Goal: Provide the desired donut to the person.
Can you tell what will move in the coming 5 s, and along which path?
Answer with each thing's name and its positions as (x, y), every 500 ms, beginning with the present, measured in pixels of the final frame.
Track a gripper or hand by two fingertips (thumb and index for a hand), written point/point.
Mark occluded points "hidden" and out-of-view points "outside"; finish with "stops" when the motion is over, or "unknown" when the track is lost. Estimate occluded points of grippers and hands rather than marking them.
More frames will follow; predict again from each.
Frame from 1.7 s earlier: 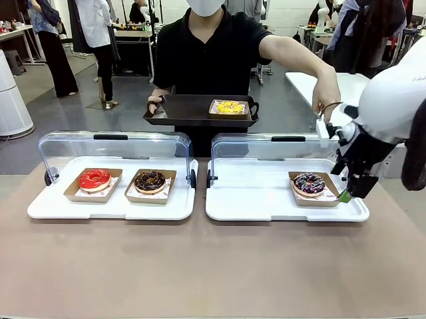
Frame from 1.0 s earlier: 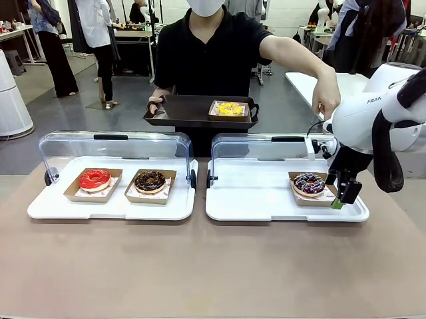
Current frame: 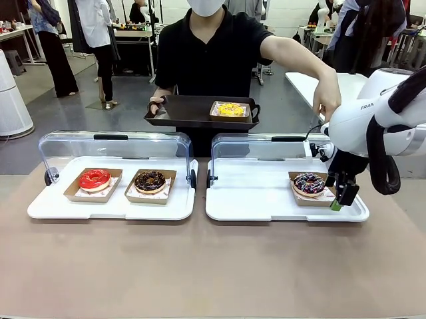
dark sprinkled donut in cardboard box: (314, 189) (314, 189) (314, 189) (314, 189) (314, 189) (314, 189) (315, 189) (326, 190) (335, 167) (328, 137) (323, 128)
yellow donut in cardboard box: (230, 112) (230, 113) (233, 113) (236, 113) (236, 112) (235, 111) (235, 111) (235, 111) (237, 109) (239, 108) (242, 112)
hand on the right: (317, 114)/(326, 126) (310, 112)/(317, 126) (279, 107)/(280, 125) (261, 104)/(261, 120) (259, 103)/(259, 116) (259, 102)/(259, 115) (258, 102)/(258, 115) (258, 101)/(259, 115) (259, 101)/(260, 113) (262, 99)/(265, 112) (268, 98)/(271, 115)
robot's right gripper: (329, 187)/(334, 209) (330, 183)/(335, 204) (329, 186)/(334, 206) (330, 193)/(335, 212) (331, 203)/(332, 208) (331, 205)/(331, 205) (331, 204)/(331, 205) (343, 207)/(343, 207) (375, 183)/(375, 184) (356, 139)/(356, 140) (353, 134)/(353, 135)

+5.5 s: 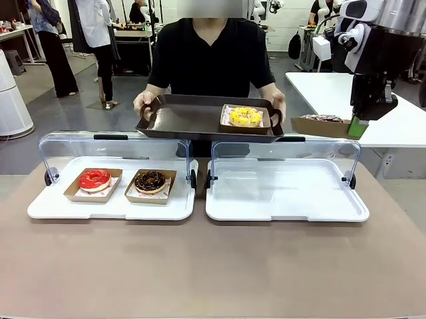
dark sprinkled donut in cardboard box: (324, 127) (324, 127) (324, 127) (284, 113) (234, 97) (191, 86) (180, 102) (181, 116) (180, 119) (177, 119) (173, 118)
dark serving tray with handles: (210, 118) (209, 124) (211, 124) (211, 123) (211, 121) (211, 120) (210, 120) (209, 121) (207, 122) (204, 122) (201, 121)
yellow donut in cardboard box: (245, 120) (245, 124) (247, 124) (247, 122) (247, 121) (247, 120) (245, 120) (245, 120) (242, 122) (239, 121) (236, 120)
hand on the left: (148, 102)/(148, 118) (142, 108)/(145, 124) (144, 108)/(146, 124) (144, 107)/(146, 123) (144, 106)/(146, 121) (144, 105)/(146, 120) (142, 104)/(145, 120) (142, 105)/(144, 120) (140, 107)/(143, 122) (137, 107)/(140, 122) (134, 107)/(137, 121)
hand on the right: (276, 97)/(274, 120) (272, 100)/(276, 125) (272, 100)/(277, 125) (272, 99)/(278, 124) (273, 98)/(278, 122) (272, 97)/(278, 120) (271, 98)/(276, 120) (269, 97)/(274, 121) (266, 98)/(272, 122) (263, 98)/(269, 121) (260, 97)/(266, 119)
robot's right gripper: (353, 134)/(354, 134) (353, 134)/(354, 134) (353, 134)/(354, 134) (330, 116)/(330, 116) (250, 85)/(250, 86) (206, 93)/(206, 94) (196, 113)/(196, 114) (196, 125)/(196, 126) (195, 117)/(194, 131) (195, 113)/(194, 130) (195, 111)/(193, 131)

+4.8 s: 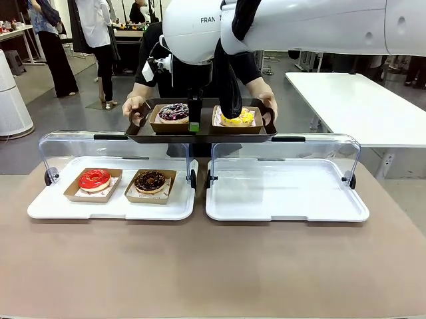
dark sprinkled donut in cardboard box: (174, 119) (172, 118) (190, 110) (216, 102) (268, 97) (294, 97) (320, 96) (339, 100) (353, 107) (367, 113) (370, 114)
dark serving tray with handles: (202, 121) (199, 121) (214, 113) (236, 105) (281, 97) (299, 96) (317, 94) (332, 98) (346, 104) (360, 110) (363, 112)
yellow donut in cardboard box: (237, 120) (234, 119) (247, 111) (266, 102) (302, 91) (309, 88) (315, 85) (326, 88) (339, 95) (353, 102) (355, 103)
hand on the left: (134, 107)/(138, 122) (132, 106)/(136, 120) (152, 99)/(153, 113) (180, 94)/(181, 107) (238, 94)/(246, 109) (278, 97)/(284, 108) (318, 100)/(322, 107) (343, 106)/(346, 112) (358, 114)/(362, 121) (374, 121)/(378, 130) (377, 123)/(381, 132)
hand on the right: (261, 97)/(267, 120) (258, 97)/(264, 119) (269, 91)/(273, 109) (283, 84)/(284, 97) (303, 73)/(301, 83) (303, 73)/(301, 82) (303, 74)/(300, 80) (311, 79)/(310, 82) (324, 87)/(326, 88) (336, 96)/(342, 93) (338, 98)/(344, 94)
robot's right gripper: (195, 110)/(194, 130) (200, 108)/(199, 128) (266, 85)/(274, 105) (344, 114)/(360, 138) (350, 126)/(364, 150) (350, 126)/(365, 150) (350, 126)/(365, 150) (350, 128)/(364, 151) (370, 111)/(393, 128) (401, 90)/outside (417, 104)/outside

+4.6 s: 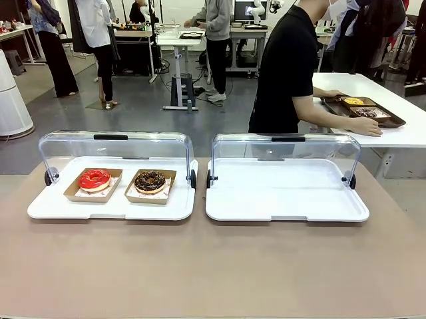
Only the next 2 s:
robot's right gripper: (407, 94)/outside (419, 105)/outside stops

